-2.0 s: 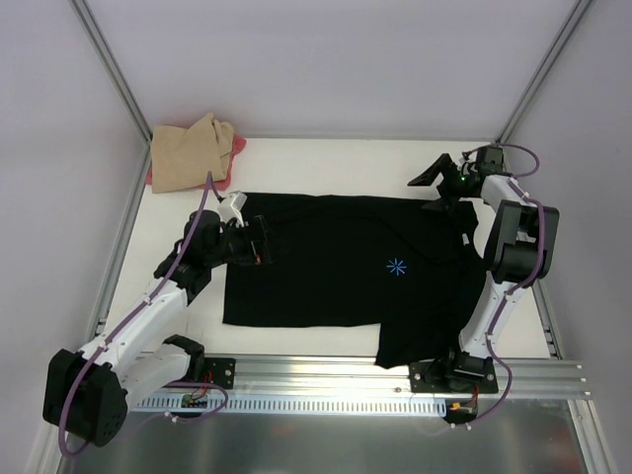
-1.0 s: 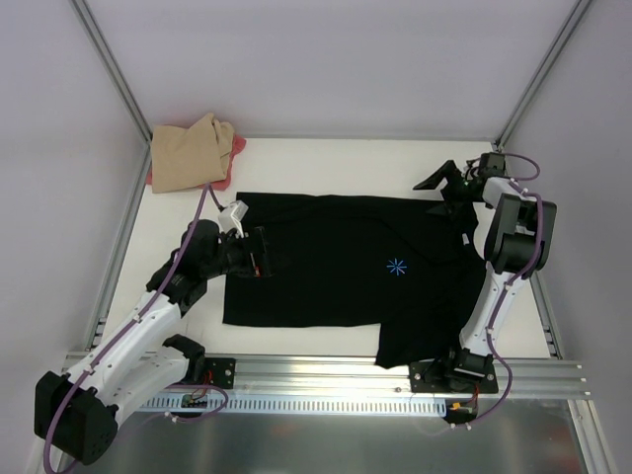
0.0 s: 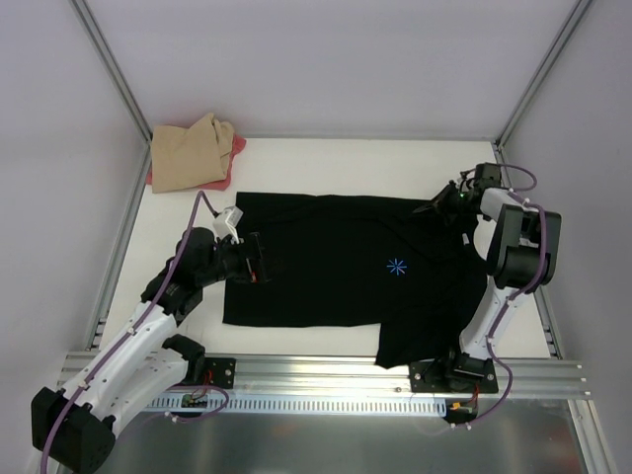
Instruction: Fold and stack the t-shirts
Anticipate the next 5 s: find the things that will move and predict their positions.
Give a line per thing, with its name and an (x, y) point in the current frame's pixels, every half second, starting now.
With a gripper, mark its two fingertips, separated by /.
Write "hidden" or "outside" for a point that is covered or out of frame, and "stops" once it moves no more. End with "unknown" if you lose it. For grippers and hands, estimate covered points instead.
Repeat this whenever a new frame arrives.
robot's left gripper: (263, 264)/(287, 264) (260, 266)/(284, 267) (257, 270)/(280, 272) (256, 271)/(279, 273) (255, 270)/(279, 273) (255, 274)/(279, 276) (255, 277)/(279, 278) (256, 279)/(280, 280) stops
robot's right gripper: (414, 213)/(414, 213) (418, 221)/(418, 221) (419, 237)/(419, 237) (405, 246)/(423, 266) (421, 255)/(446, 274) (428, 267)/(452, 287) (439, 272)/(439, 272) (438, 247)/(464, 268) (431, 245)/(461, 259) (443, 254)/(480, 260) (422, 270)/(454, 277)

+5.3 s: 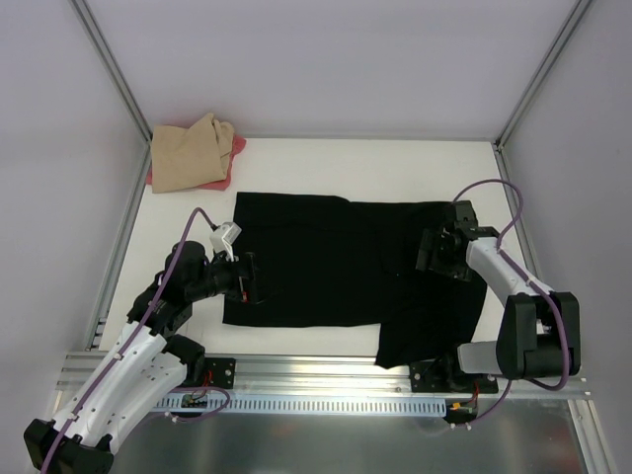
robot's right gripper: (420, 271)/(449, 278) (437, 268)/(469, 275) (428, 257)/(454, 272) (443, 248)/(462, 268) (432, 258)/(447, 276) (437, 265)/(437, 265) (448, 245)/(448, 245) (425, 240)/(455, 255) (406, 253)/(432, 268) (394, 261)/(407, 267) (402, 264)/(402, 264)

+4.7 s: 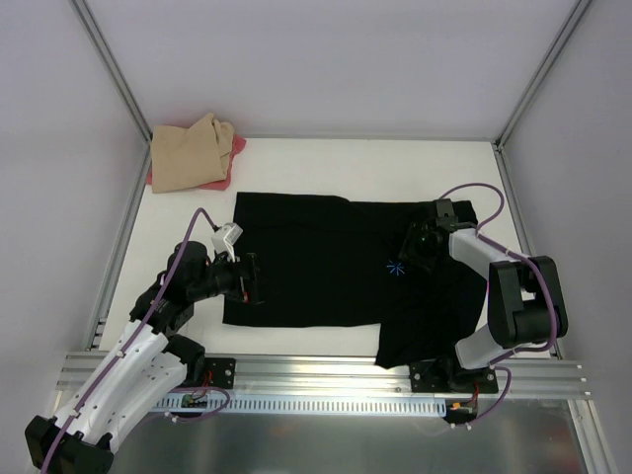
robot's right gripper: (395, 261)/(407, 268) (402, 264)/(402, 264) (403, 252)/(403, 252) (385, 261)/(385, 261) (379, 258)/(410, 267) (426, 261)/(452, 276) (436, 276)/(437, 277) (446, 256)/(446, 256) (453, 255)/(453, 255) (457, 245)/(457, 245) (440, 255)/(472, 271)

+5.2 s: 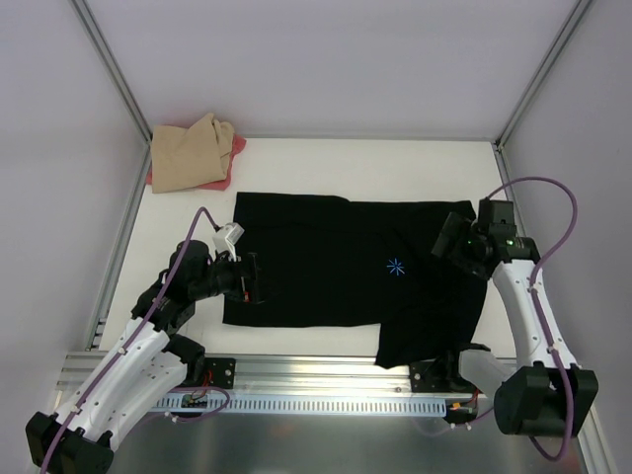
robot's right gripper: (432, 252)/(464, 268) (384, 262)/(415, 267) (388, 258)/(412, 260) (402, 257)/(409, 257) (402, 255)/(402, 255) (400, 255)/(400, 255) (395, 256)/(395, 256) (387, 244)/(387, 244) (370, 249)/(402, 252) (408, 269)/(442, 275) (414, 277)/(442, 284)

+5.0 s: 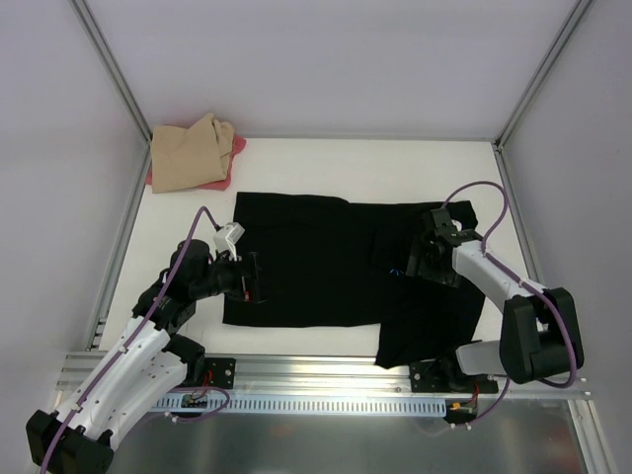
black t-shirt with blue star: (363, 271) (363, 271) (363, 271) (363, 271) (363, 271) (364, 271) (366, 270) (369, 264) (365, 244) (362, 219) (361, 217)
robot's left gripper: (259, 281)/(283, 286) (259, 281)/(283, 286) (259, 281)/(283, 286) (259, 281)/(283, 286) (259, 284)/(283, 287) (258, 291)/(286, 285) (273, 286)/(301, 275) (289, 271)/(314, 258) (276, 244)/(298, 228) (272, 214)/(296, 199) (270, 217)/(293, 203)
robot's right gripper: (414, 277)/(442, 284) (426, 281)/(426, 281) (443, 273)/(443, 273) (438, 272)/(474, 283) (430, 259)/(465, 271) (409, 269)/(440, 281) (396, 276)/(426, 287) (393, 266)/(423, 277) (390, 239)/(418, 251) (392, 211)/(416, 226) (394, 210)/(417, 225)

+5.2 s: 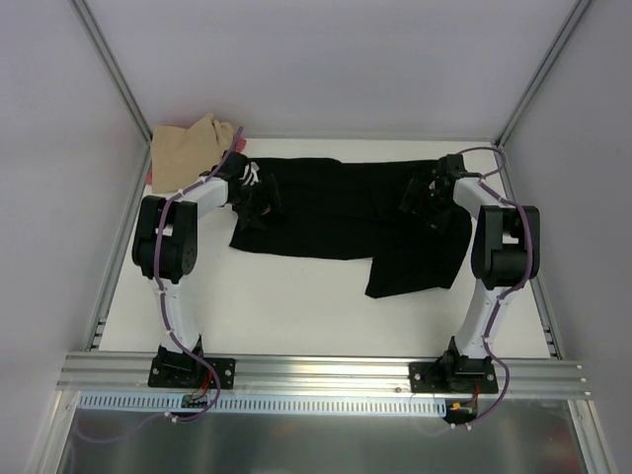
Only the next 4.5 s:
black t-shirt with blue star: (360, 216) (357, 227) stops
robot's left gripper: (266, 228)/(290, 214) (260, 252)/(285, 239) (256, 242)/(282, 240) (252, 274)/(276, 273) (253, 277)/(276, 276) (253, 279)/(277, 277) (253, 280)/(277, 278) (248, 281)/(274, 278) (218, 291)/(249, 278) (216, 289)/(247, 276)
robot's right gripper: (394, 219)/(419, 234) (397, 237)/(422, 252) (419, 244)/(450, 257) (417, 285)/(448, 299) (418, 280)/(449, 293) (416, 279)/(446, 291) (425, 286)/(426, 287) stops

